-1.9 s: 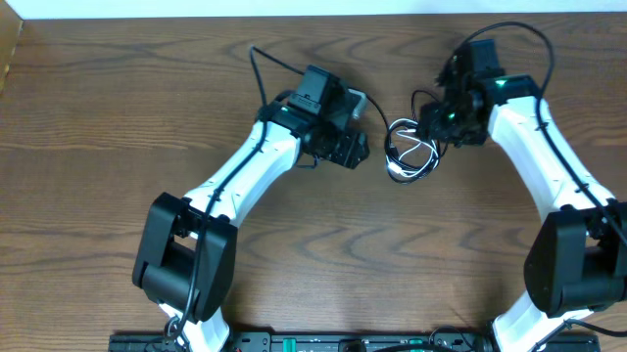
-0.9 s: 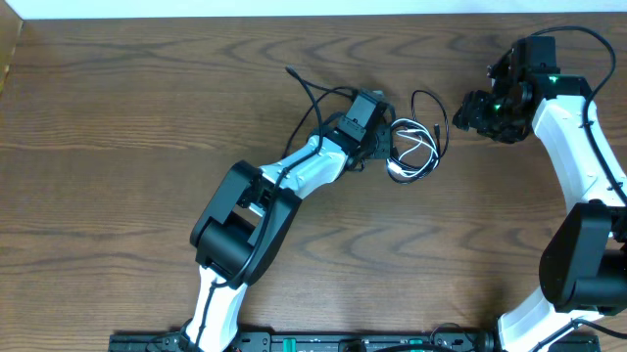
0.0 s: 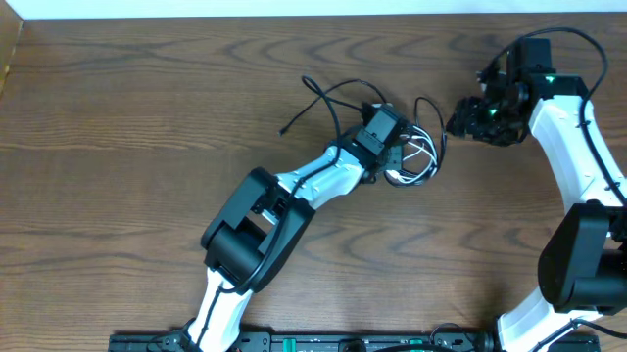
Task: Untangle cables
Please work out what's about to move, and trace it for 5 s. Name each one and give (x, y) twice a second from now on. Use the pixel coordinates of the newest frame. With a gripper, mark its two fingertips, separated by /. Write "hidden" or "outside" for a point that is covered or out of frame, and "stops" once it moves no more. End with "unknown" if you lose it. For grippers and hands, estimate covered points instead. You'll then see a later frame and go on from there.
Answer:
white cable: (412, 154) (342, 118) (339, 127) (337, 134) (337, 135) (335, 141) (327, 152) (320, 157) stops
long black cable: (390, 132) (328, 88) (319, 91) (313, 93) (313, 93) (315, 100) (326, 119) (337, 129) stops
short black cable: (413, 159) (340, 110) (338, 118) (337, 124) (337, 124) (336, 131) (332, 145) (328, 150) stops
robot's left gripper: (385, 148)/(387, 148) (336, 84)/(337, 83) (332, 94)/(332, 92) (332, 99)/(333, 97) (332, 99)/(333, 97) (327, 103)/(328, 101) (299, 119)/(300, 117) (294, 122)/(295, 121) stops
robot's right gripper: (444, 128)/(469, 134) (400, 113)/(415, 115) (364, 126)/(381, 117) (343, 134)/(356, 120) (347, 127)/(356, 118) (348, 124)/(348, 124) (398, 83)/(398, 83) (469, 84)/(469, 84) (369, 133)/(393, 115) (339, 164)/(353, 146) (336, 165)/(349, 148)

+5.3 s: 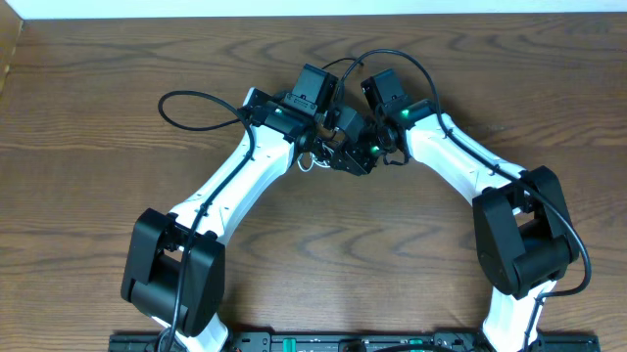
white cable: (319, 156) (320, 151) (316, 163) (315, 165) (315, 165) (314, 164) (316, 165) (322, 165) (338, 165) (381, 160) (407, 156)
long black cable: (336, 127) (333, 124) (339, 137) (342, 141) (339, 139) (336, 137) (335, 133) (343, 129) (379, 125) (427, 134) (449, 144)
short black cable: (328, 150) (327, 145) (329, 154) (330, 156) (328, 155) (325, 155) (323, 151) (324, 145) (335, 144) (390, 149) (424, 154)
robot's left gripper: (294, 124)/(295, 122) (293, 126)/(294, 125) (292, 126)/(293, 125) (292, 126)/(293, 125) (292, 127)/(293, 125) (292, 127)/(293, 125) (291, 129)/(292, 128) (280, 130)/(281, 128) (274, 134)/(275, 132) (272, 135)/(273, 133) (280, 135)/(287, 128)
robot's right gripper: (332, 165)/(341, 151) (337, 157)/(337, 157) (363, 117)/(363, 117) (391, 110)/(395, 107) (341, 173)/(353, 160) (327, 185)/(335, 175) (328, 183)/(328, 183) (356, 139)/(356, 139) (429, 100)/(429, 100) (489, 98)/(489, 98) (480, 125)/(489, 130)

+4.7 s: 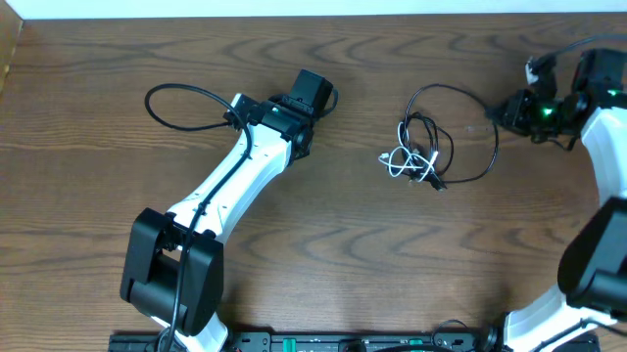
white cable: (407, 157) (407, 156) (407, 156) (409, 155) (412, 152) (415, 151) (416, 155) (418, 155) (421, 154) (418, 153) (415, 151)
long black cable: (449, 141) (450, 145) (450, 146) (445, 140) (439, 129) (432, 117) (431, 102) (454, 110) (465, 124) (446, 102) (435, 98)
short black cable: (424, 154) (425, 154) (425, 154) (424, 149) (423, 141) (419, 134) (408, 133) (410, 133) (421, 131) (416, 131) (413, 129)
robot's left gripper: (272, 136)/(273, 134) (287, 132)/(296, 126) (289, 132)/(299, 127) (289, 132)/(299, 127) (289, 132)/(299, 127) (308, 125)/(320, 120) (331, 118)/(356, 114) (334, 124)/(358, 121) (337, 124)/(363, 124) (337, 125)/(363, 125) (320, 124)/(346, 123)
robot's right gripper: (486, 114)/(486, 114) (477, 116)/(491, 123) (434, 82)/(459, 91) (422, 96)/(440, 109) (409, 92)/(411, 94) (406, 58)/(406, 58) (417, 41)/(417, 41) (504, 22)/(504, 22) (510, 67)/(541, 93) (446, 78)/(476, 85) (408, 110)/(438, 100)

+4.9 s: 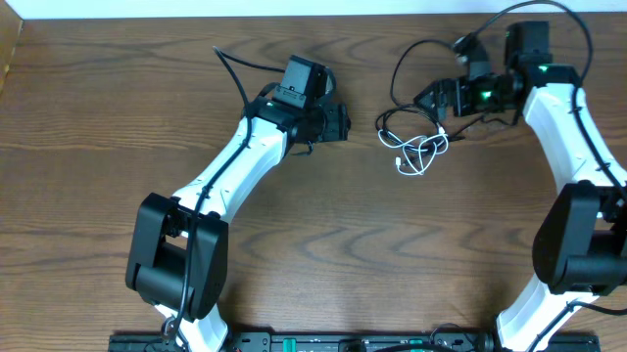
white cable: (415, 151) (412, 151) (383, 130) (368, 113) (368, 123) (369, 126) (367, 130) (359, 120) (350, 100) (320, 86) (290, 87)
long black cable: (436, 98) (432, 99) (426, 100) (420, 91) (417, 91) (417, 91) (412, 91) (401, 95) (389, 100) (384, 98) (381, 100)
short black cable: (413, 129) (412, 129) (404, 111) (394, 92) (393, 93) (393, 95) (396, 101) (393, 113) (387, 127) (381, 128) (375, 131)
robot's left gripper: (323, 125)/(349, 124) (311, 123)/(336, 121) (316, 124)/(341, 122) (339, 108)/(359, 109) (341, 89)/(364, 88) (350, 90)/(370, 89) (353, 94)/(354, 94) (337, 78)/(339, 78) (300, 27)/(302, 27) (258, 1)/(260, 1) (184, 3)/(185, 2)
robot's right gripper: (414, 103)/(446, 96) (405, 123)/(412, 120) (395, 87)/(395, 87) (402, 80)/(402, 80) (401, 83)/(401, 83) (401, 85)/(401, 85) (406, 91)/(406, 91) (421, 106)/(421, 106) (415, 135)/(415, 135) stops

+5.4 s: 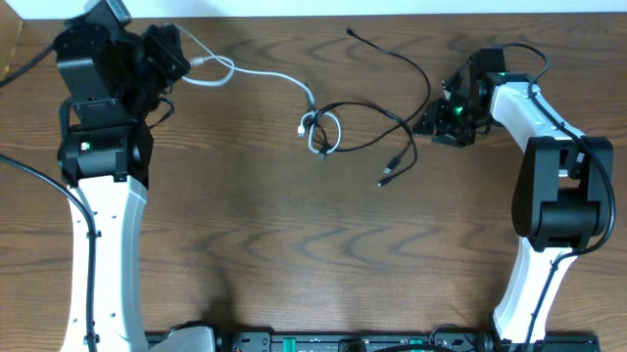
white cable: (267, 90) (281, 106) (291, 108) (301, 110) (307, 87) (311, 75) (312, 79) (312, 83) (308, 89) (304, 87) (298, 84)
long black cable: (379, 103) (366, 98) (366, 98) (366, 98) (362, 88) (357, 83) (352, 84) (347, 85) (349, 89) stops
short black cable: (370, 135) (355, 136) (355, 136) (355, 136) (364, 129) (366, 128) (357, 138) (348, 148) (351, 157) stops
robot's left gripper: (174, 34)/(175, 33) (234, 46)/(236, 45) (258, 21)/(259, 20) (278, 27)/(279, 26) (283, 48)/(284, 47) (286, 55)/(288, 55) (290, 75)/(291, 75) (300, 34)/(302, 34) (298, 27)/(299, 27) (278, 7)/(280, 8) outside
robot's right gripper: (415, 131)/(433, 139) (395, 86)/(420, 85) (328, 93)/(348, 87) (292, 99)/(307, 89) (314, 85)/(314, 85) (352, 47)/(352, 47) (374, 78)/(374, 78) (354, 86)/(369, 86) (333, 92)/(355, 89) (329, 105)/(351, 101) (323, 111)/(345, 105)

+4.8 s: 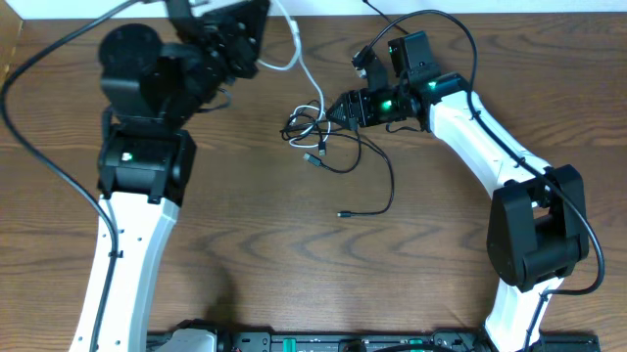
white cable: (300, 84) (296, 85) (318, 95) (337, 103) (341, 103) (344, 103) (346, 106) (349, 110) (351, 111) (351, 113) (365, 108)
long black cable: (348, 93) (347, 93) (359, 87) (369, 82) (370, 83) (370, 84) (370, 85) (373, 88) (374, 90) (374, 91) (369, 91)
short black cable: (352, 160) (352, 160) (358, 167) (364, 174) (364, 176) (364, 179) stops
robot's left gripper: outside outside (257, 24)/(259, 24) (278, 84)/(311, 80) (299, 102)/(333, 103) (319, 133)/(344, 126) (323, 134)/(335, 130) (294, 117)/(303, 113) (299, 123)/(317, 111) (324, 131)/(331, 127) (296, 126)/(297, 125)
robot's right gripper: (328, 116)/(349, 112) (307, 101)/(323, 89) (312, 101)/(312, 101) (370, 113)/(370, 113) (373, 116)/(373, 116) (370, 118)/(370, 118) (369, 121)/(369, 121) (391, 128)/(391, 128) (392, 128)/(392, 128) (391, 128)/(391, 128) (401, 113)/(401, 113)

